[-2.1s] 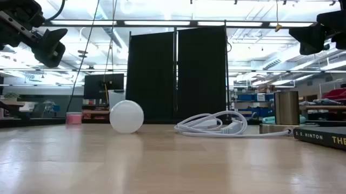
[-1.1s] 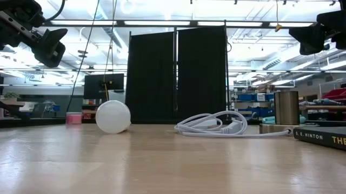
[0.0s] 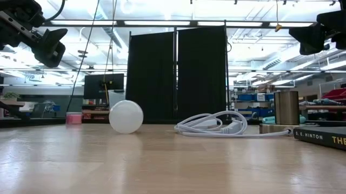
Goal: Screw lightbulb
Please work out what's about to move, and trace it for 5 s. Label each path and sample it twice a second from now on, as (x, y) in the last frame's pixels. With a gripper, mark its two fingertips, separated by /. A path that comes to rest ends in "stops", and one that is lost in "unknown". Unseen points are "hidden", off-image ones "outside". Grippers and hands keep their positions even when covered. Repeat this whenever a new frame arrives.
white light bulb: (126, 117) (120, 117) (117, 117) (121, 117) (125, 117) (124, 117) (123, 117) (122, 117) (123, 117) (119, 117) (117, 117)
robot's left gripper: (65, 37)/(27, 4) (65, 37)/(27, 4) (65, 37)/(27, 4) (65, 37)/(27, 4) (65, 37)/(27, 4) (65, 37)/(27, 4) (65, 37)/(27, 4) (65, 37)/(27, 4) (65, 37)/(27, 4) (66, 38)/(30, 6) (74, 25)/outside
robot's right gripper: (317, 19)/(289, 31) (317, 19)/(289, 31) (317, 19)/(289, 31) (317, 19)/(289, 31) (317, 19)/(289, 32) (317, 19)/(289, 31) (317, 19)/(289, 31) (317, 19)/(289, 31) (317, 18)/(289, 31) outside/(289, 17) outside/(285, 22)

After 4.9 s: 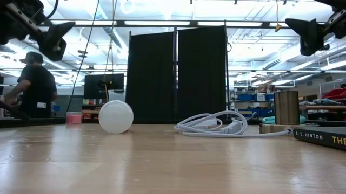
robot's left gripper: (73, 28)/outside (82, 34)/(64, 6) (87, 35)/(73, 13) (89, 39)/(74, 20) (89, 40)/(74, 21) (102, 32)/(96, 19) (129, 52)/(131, 44) (156, 63)/(158, 59) (150, 78)/(154, 72) (132, 89)/(145, 82) (112, 114)/(126, 121)
robot's right gripper: outside/(285, 21) (305, 4)/(283, 30) (295, 18)/(278, 42) (291, 13)/(277, 40) (280, 17)/(274, 41) outside/(261, 6) outside (226, 2)/(223, 19) (232, 31)/(231, 42) (225, 42)/(229, 47) (219, 48)/(224, 53)

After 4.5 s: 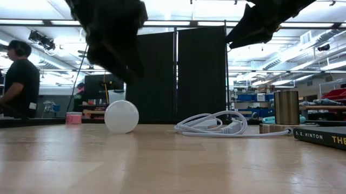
white light bulb: (122, 117) (118, 117) (115, 117) (116, 117) (119, 117) (123, 117) (115, 117) (111, 117) (129, 117) (147, 117) (160, 117)
robot's left gripper: (132, 89)/(145, 82) (112, 114)/(126, 121) (96, 110)/(110, 119) (96, 118)/(112, 126) (97, 115)/(98, 130) (93, 95)/(78, 112) (110, 94)/(84, 112) (114, 108)/(85, 122) (135, 101)/(109, 119) (168, 108)/(142, 129) (173, 106)/(151, 125)
robot's right gripper: (225, 42)/(229, 47) (219, 48)/(224, 53) (217, 47)/(222, 52) (216, 42)/(221, 48) (220, 47)/(223, 53) (224, 48)/(228, 57) (223, 43)/(226, 52) (224, 30)/(225, 43) (224, 29)/(225, 42) (228, 37)/(230, 50) (248, 57)/(252, 67)

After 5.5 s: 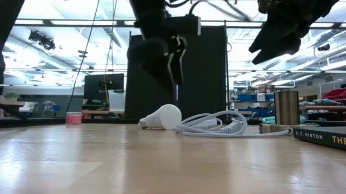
white light bulb: (163, 117) (164, 117) (164, 118) (166, 118) (169, 118) (174, 117) (189, 97) (219, 41) (237, 18) (229, 37) (218, 54)
brass lamp socket base: (286, 115) (286, 115) (286, 115) (286, 115) (286, 115) (286, 115) (286, 115) (286, 115) (286, 115) (280, 115) (263, 116)
robot's left gripper: (180, 86)/(173, 94) (166, 104)/(159, 110) (163, 111)/(160, 115) (164, 117)/(164, 121) (170, 124)/(168, 128) (171, 124)/(169, 127) (185, 106)/(185, 108) (217, 53)/(220, 47) (237, 26)/(241, 16) (226, 57)/(230, 50) (215, 71)/(219, 65)
robot's right gripper: (250, 52)/(253, 63) (247, 47)/(250, 59) (244, 42)/(247, 55) (242, 40)/(245, 54) (241, 40)/(244, 53) (242, 41)/(245, 54) (249, 38)/(252, 51) (279, 51)/(281, 63) (311, 80)/(311, 85) (295, 97)/(297, 95) (253, 93)/(256, 94)

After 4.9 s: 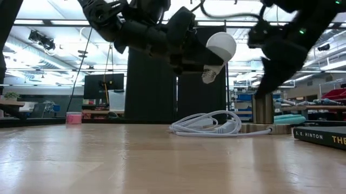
white light bulb: (219, 54) (215, 51) (212, 50) (201, 52) (199, 54) (205, 66) (210, 78) (212, 77) (216, 78) stops
brass lamp socket base: (263, 116) (263, 116) (252, 116) (221, 116) (208, 116) (208, 116) (207, 116) (208, 116) stops
coiled white power cord: (209, 125) (209, 125) (203, 125) (186, 126) (177, 127) stops
robot's left gripper: (218, 70)/(222, 64) (215, 65)/(219, 58) (212, 65)/(217, 58) (200, 70)/(205, 63) (203, 68)/(208, 61) (211, 81)/(218, 77) (208, 94)/(216, 91) (210, 90)/(217, 87) (210, 90)/(217, 87) (209, 92)/(217, 89) (203, 85)/(210, 83)
robot's right gripper: (255, 98)/(259, 98) (283, 91)/(287, 92) (261, 104)/(270, 103) (225, 100)/(234, 103) (224, 87)/(233, 92) (223, 81)/(232, 87) (222, 81)/(231, 87) (222, 79)/(229, 86) (219, 75)/(225, 83) (218, 75)/(224, 84) (214, 72)/(221, 81)

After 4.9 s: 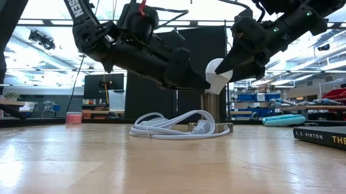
white light bulb: (217, 78) (215, 77) (213, 76) (213, 77) (215, 78) (219, 78) (220, 78) (223, 78) (223, 78) (230, 78) (232, 77)
brass lamp socket base: (210, 116) (210, 116) (210, 116) (211, 116) (211, 116) (211, 116) (213, 116) (215, 116) (217, 116) (223, 116) (225, 116)
coiled white power cord: (177, 127) (177, 127) (177, 127) (177, 127) (177, 127) (178, 127) (181, 127) (182, 127) (184, 127) stops
robot's left gripper: (203, 88)/(210, 86) (201, 88)/(208, 86) (196, 73)/(202, 69) (194, 80)/(201, 75) (198, 101)/(206, 98) (201, 113)/(214, 112) (210, 117)/(221, 117) (212, 121)/(220, 122) (213, 115)/(227, 113) (222, 112)/(234, 112) (223, 109)/(234, 109)

